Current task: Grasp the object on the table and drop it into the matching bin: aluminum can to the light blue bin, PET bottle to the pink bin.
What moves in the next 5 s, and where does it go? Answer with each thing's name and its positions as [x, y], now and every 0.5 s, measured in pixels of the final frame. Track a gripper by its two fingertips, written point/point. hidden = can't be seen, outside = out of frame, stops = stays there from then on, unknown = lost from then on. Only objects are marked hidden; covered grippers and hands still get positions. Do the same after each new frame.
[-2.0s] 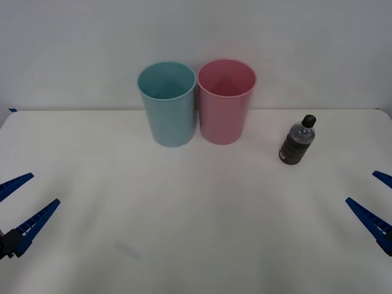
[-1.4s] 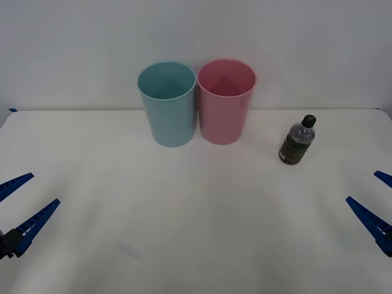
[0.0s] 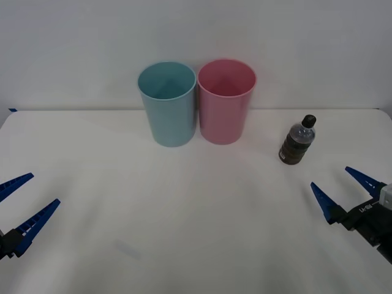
PET bottle with black cap: [298, 141] [298, 141] [298, 141] [298, 141] [298, 141] [298, 141] [295, 139] [295, 129] [299, 113] [302, 98] [298, 67]
robot's right gripper: [316, 186]/[347, 171] [305, 174]/[335, 161] [295, 164]/[324, 153] [286, 153]/[314, 142] [279, 145]/[308, 135] [279, 142]/[302, 135] [287, 140]/[294, 138] [286, 129]/[292, 126] [286, 119]/[292, 116] [288, 99]/[294, 96] [284, 69]/[290, 66]

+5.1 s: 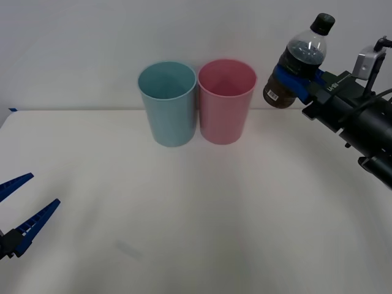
PET bottle with black cap: [297, 63] [272, 46] [247, 38] [234, 36] hidden hidden hidden hidden hidden hidden hidden
robot's right gripper: [282, 66]/[288, 63] [259, 48]/[264, 45] [235, 41]/[240, 38] [220, 37]/[226, 35] [212, 41]/[230, 34] [208, 53]/[236, 40] [228, 77]/[255, 59] [263, 102]/[291, 81] [300, 134]/[329, 109] [328, 167]/[356, 141] [348, 202]/[374, 175]

